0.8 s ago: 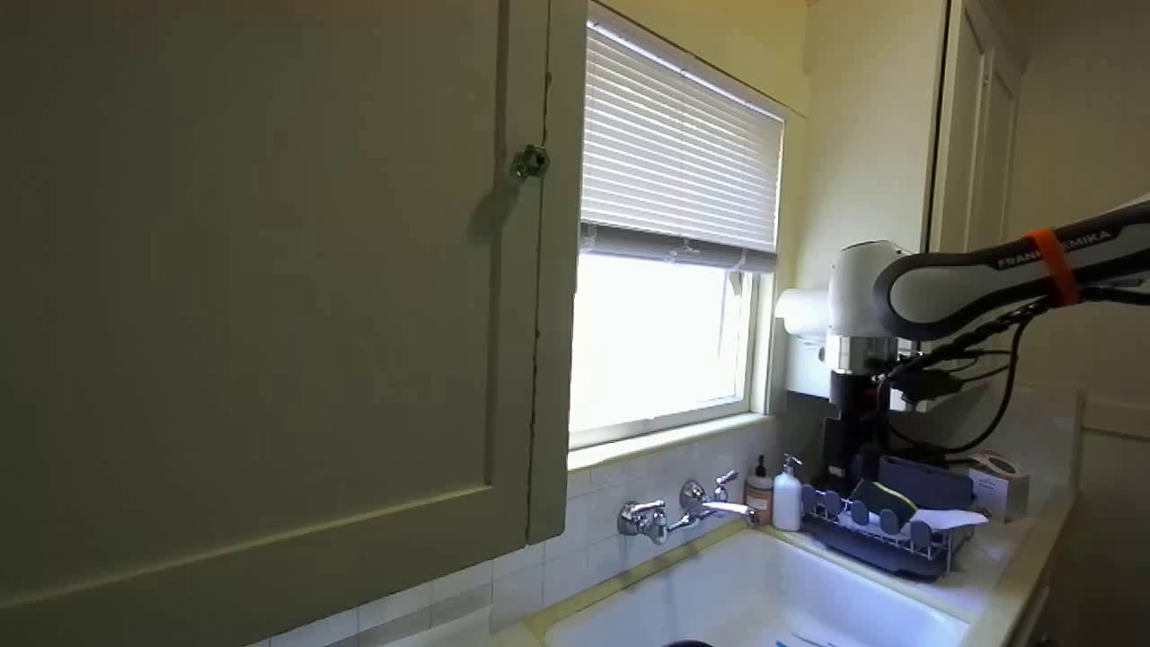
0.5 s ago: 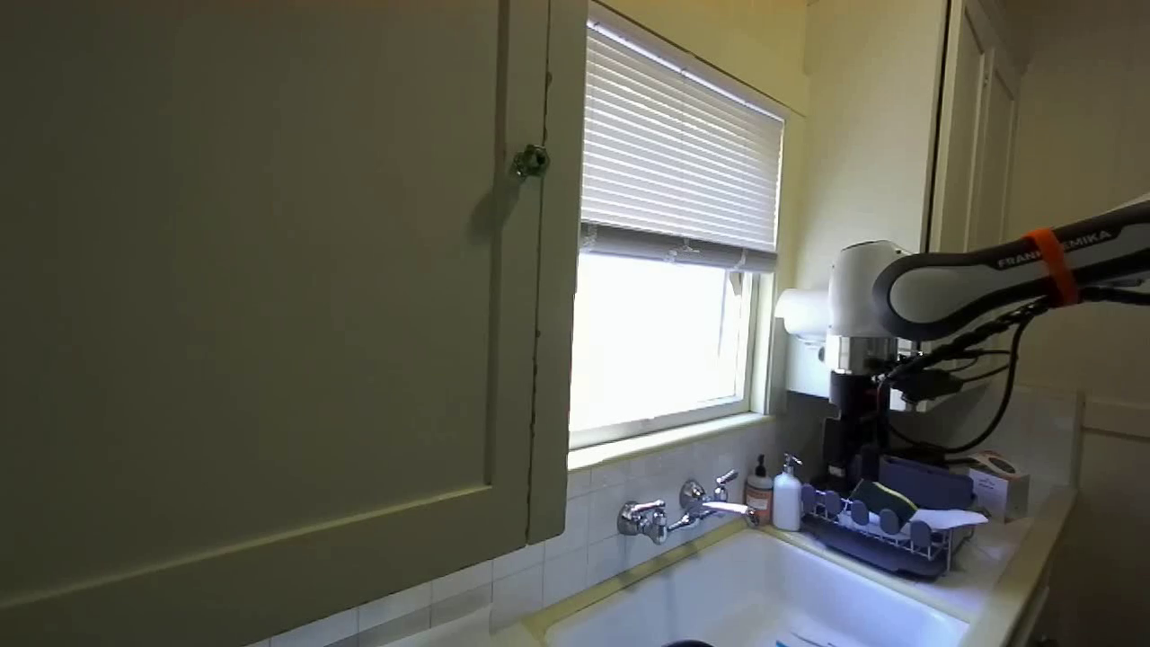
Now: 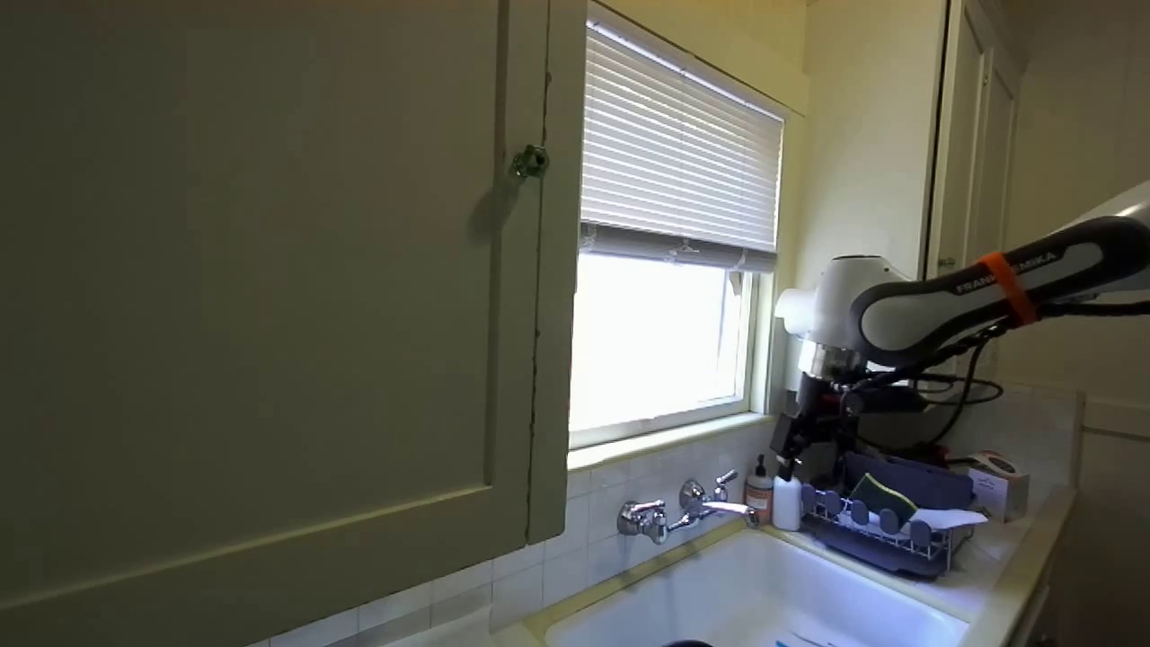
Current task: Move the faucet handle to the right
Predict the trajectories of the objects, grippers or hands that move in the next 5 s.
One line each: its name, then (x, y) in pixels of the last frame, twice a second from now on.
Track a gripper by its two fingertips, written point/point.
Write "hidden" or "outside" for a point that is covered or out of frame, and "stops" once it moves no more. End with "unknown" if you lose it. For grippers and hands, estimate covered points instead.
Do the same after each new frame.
gripper: (825, 476)/(785, 481) (750, 481)/(706, 475) (738, 474)/(693, 462) (743, 478)/(700, 458) (757, 515)/(712, 491) (752, 519)/(707, 496) (733, 520)/(691, 492) (726, 515)/(686, 485) (722, 500)/(685, 471) (731, 481)/(695, 461) (689, 512)/(655, 485)

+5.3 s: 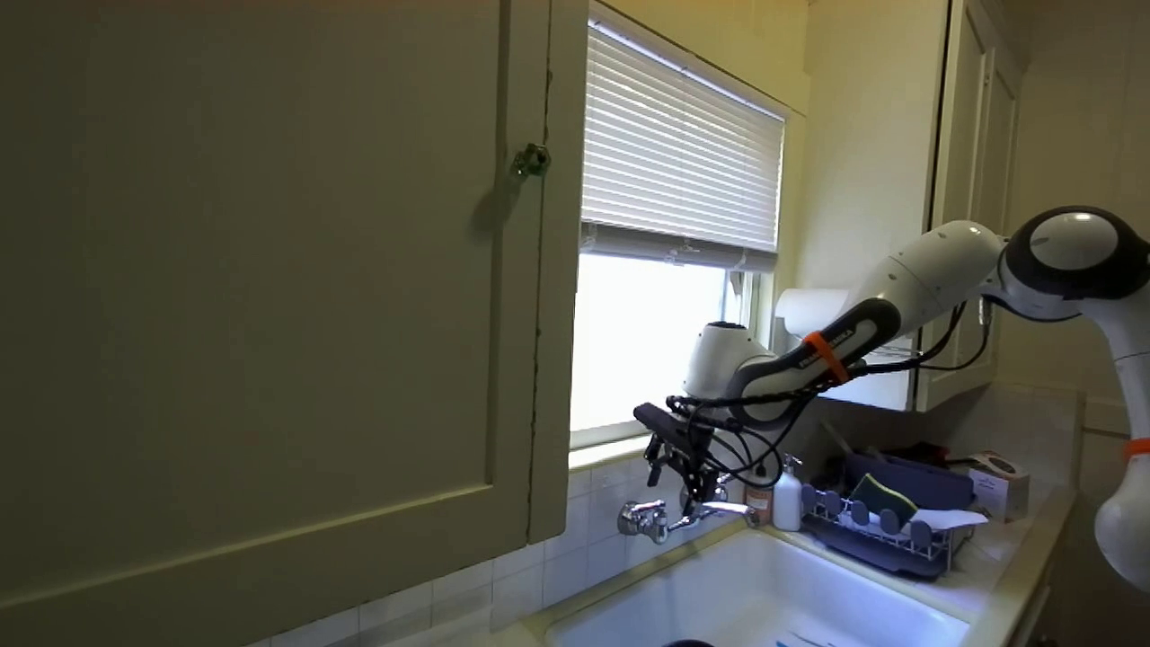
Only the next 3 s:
gripper: (686, 516)/(653, 489) (680, 546)/(645, 519) (654, 524)/(620, 494) (669, 524)/(634, 496) (670, 538)/(635, 510) (691, 533)/(654, 513) (742, 537)/(702, 525)

